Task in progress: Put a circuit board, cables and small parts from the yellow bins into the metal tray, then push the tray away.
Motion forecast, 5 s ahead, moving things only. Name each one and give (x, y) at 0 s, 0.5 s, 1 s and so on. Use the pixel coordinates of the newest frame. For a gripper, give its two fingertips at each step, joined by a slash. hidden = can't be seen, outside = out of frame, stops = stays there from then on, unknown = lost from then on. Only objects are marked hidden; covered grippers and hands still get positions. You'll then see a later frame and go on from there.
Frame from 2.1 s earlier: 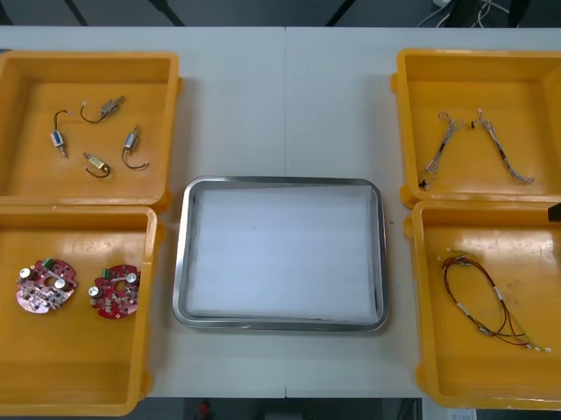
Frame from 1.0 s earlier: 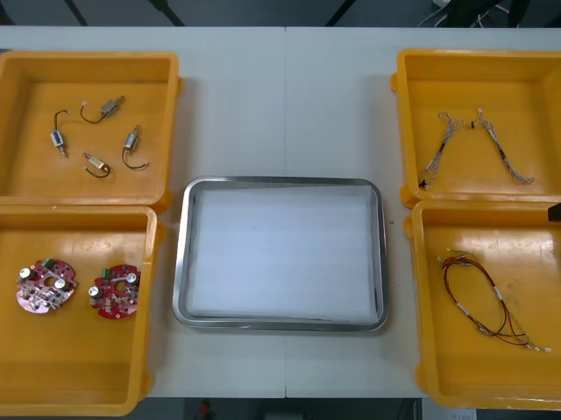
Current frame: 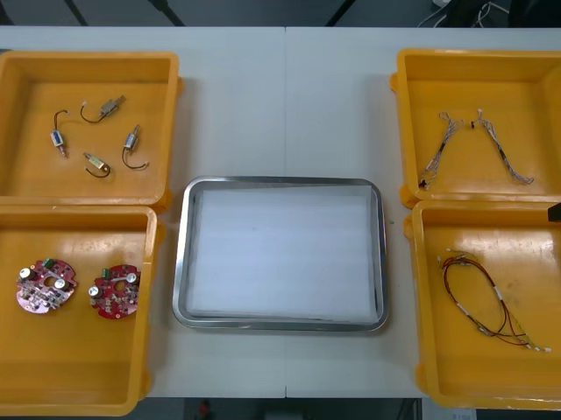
left gripper: outside outside outside outside outside outside outside (37, 260)/(9, 274) (56, 262)/(25, 279) (63, 266)/(33, 284) (72, 274)/(43, 291)
right gripper: (549, 214)/(559, 229) (549, 214)/(559, 229) (549, 214)/(559, 229) (549, 214)/(559, 229) (549, 214)/(559, 229) (545, 227)/(559, 243) (528, 260)/(553, 276) (501, 286)/(530, 302) (488, 298)/(513, 315) (491, 305)/(515, 322) (489, 305)/(513, 323)

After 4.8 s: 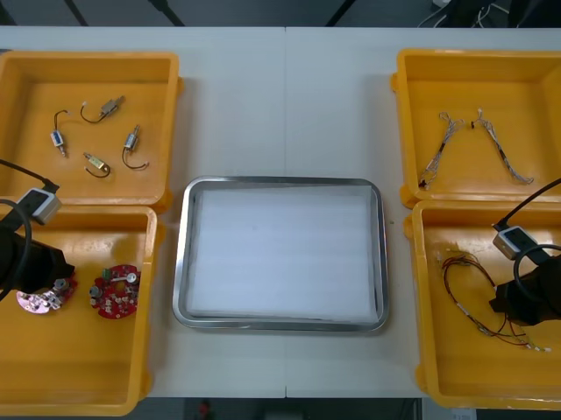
red, black and yellow cable: (493, 296) (493, 296) (495, 295) (499, 290) (515, 275) (526, 252) (526, 219) (524, 218) (514, 216) (502, 225) (499, 228)
red, black and yellow cable: (479, 310) (479, 310) (479, 307) (482, 304) (491, 292) (499, 278) (489, 297) stops
left gripper: (74, 270)/(44, 288) (69, 280)/(43, 297) (78, 285)/(52, 303) (79, 285)/(55, 304) (80, 289)/(57, 308) (80, 288)/(60, 309) (75, 290)/(62, 311) (63, 287)/(49, 308) (26, 257)/(11, 278) outside outside
right gripper: (491, 305)/(515, 323) (486, 305)/(510, 323) (494, 295)/(505, 311) (500, 290)/(507, 299) (526, 277)/(532, 285) (545, 255)/(551, 263) (548, 222)/(555, 232) (547, 222)/(554, 232) (532, 216)/(539, 226) (519, 224)/(526, 234) (515, 228)/(522, 237)

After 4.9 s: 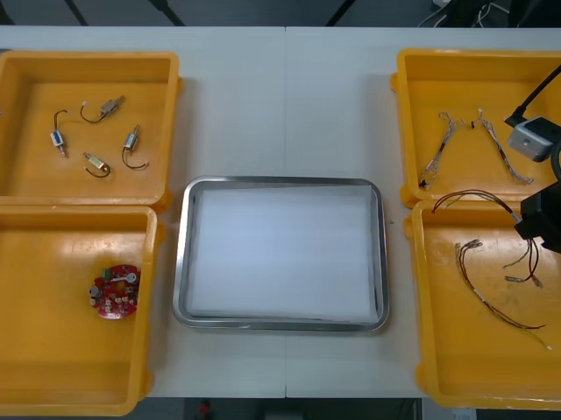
round red circuit board: hidden (44, 234) (122, 248) (183, 255) hidden hidden hidden hidden hidden (232, 279) (232, 279)
red, black and yellow cable: (499, 228) (499, 228) (499, 228) (499, 228) (499, 228) (499, 228) (499, 228) (499, 228) (499, 228) (499, 228) (487, 230)
left gripper: outside (81, 220)/(65, 247) (160, 232)/(144, 258) (223, 238)/(209, 262) (251, 240)/(238, 262) (259, 243)/(247, 264) (264, 249)/(253, 269) (270, 258)/(259, 278) (275, 263)/(259, 287) (266, 251)/(243, 278) (208, 204)/(179, 229)
right gripper: (515, 228)/(522, 237) (515, 228)/(522, 237) (515, 228)/(522, 237) (515, 228)/(522, 237) (515, 228)/(522, 237) (515, 228)/(522, 237) (515, 228)/(522, 237) (515, 228)/(522, 237) (515, 228)/(522, 237) (515, 228)/(522, 237) (504, 228)/(511, 237)

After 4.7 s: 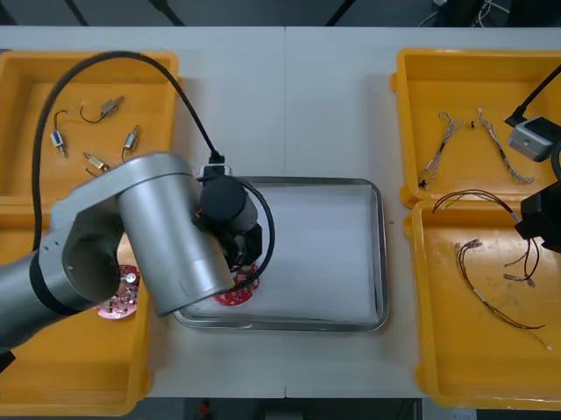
red, black and yellow cable: (499, 228) (480, 231) (461, 235) (400, 242) (337, 264) (322, 286) (313, 286) stops
left gripper: (259, 242)/(234, 270) (174, 178)/(142, 203) (89, 115)/(50, 136) (25, 82)/(0, 102) (3, 76)/(0, 94) (19, 91)/(0, 106) (45, 100)/(18, 111) (62, 112)/(37, 124) (68, 122)/(45, 133) (70, 128)/(48, 139) (70, 132)/(49, 142)
right gripper: (515, 228)/(522, 237) (496, 228)/(503, 237) (477, 228)/(484, 236) (412, 231)/(419, 239) (353, 251)/(360, 256) (328, 276)/(336, 279) (317, 280)/(331, 283) (320, 272)/(347, 279) (356, 225)/(386, 238) (403, 195)/(436, 210) (455, 183)/(491, 195)

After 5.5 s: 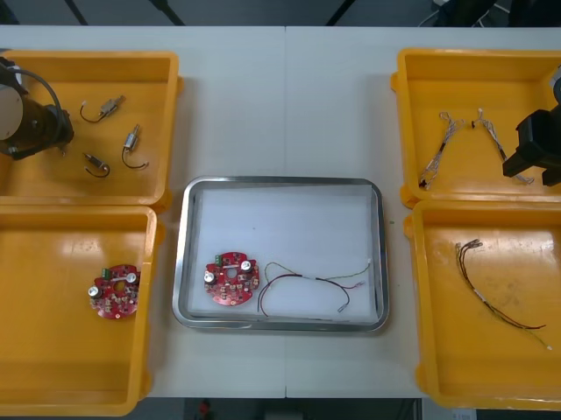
small metal solenoid with wire: (59, 136) (59, 136) (59, 136) (55, 127) (55, 118) (58, 109) (85, 118) (131, 149) (168, 181) hidden hidden
twisted grey and white cable: (500, 149) (500, 149) (500, 149) (500, 149) (500, 149) (500, 149) (500, 149) (499, 147) (509, 132) (513, 120) (506, 115)
left gripper: (71, 136)/(50, 145) (73, 138)/(53, 146) (66, 137)/(54, 143) (62, 128)/(51, 133) (62, 119)/(49, 124) (66, 111)/(52, 116) (92, 120)/(78, 125) (138, 151)/(125, 156) (175, 183)/(162, 188) (193, 199)/(181, 204) (206, 208)/(195, 213)
right gripper: (506, 170)/(546, 180) (536, 154)/(559, 166) (535, 129)/(559, 144) (518, 138)/(543, 145) (504, 147)/(528, 151) (495, 157)/(516, 162) (495, 159)/(509, 165) (498, 155)/(506, 162) (510, 137)/(516, 143) (514, 123)/(520, 129) (508, 118)/(515, 125)

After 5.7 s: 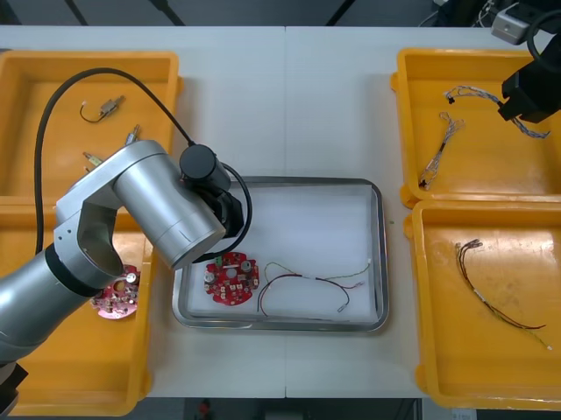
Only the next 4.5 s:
twisted grey and white cable: (498, 108) (489, 121) (480, 123) (480, 124) (471, 123) (436, 134) (381, 179) (336, 217) (315, 229) (308, 232)
left gripper: (224, 220)/(213, 224) (225, 219)/(212, 224) (234, 219)/(210, 229) (217, 195)/(185, 208) (170, 153)/(132, 167) (113, 119)/(73, 133) (87, 105)/(47, 119) (70, 99)/(31, 113) (60, 98)/(22, 114) (56, 98)/(19, 114)
right gripper: (501, 111)/(508, 118) (493, 124)/(500, 131) (483, 127)/(490, 135) (482, 127)/(489, 135) (474, 127)/(481, 135) (441, 136)/(448, 144) (391, 177)/(398, 184) (349, 213)/(356, 218) (327, 227)/(334, 231) (320, 231)/(327, 234)

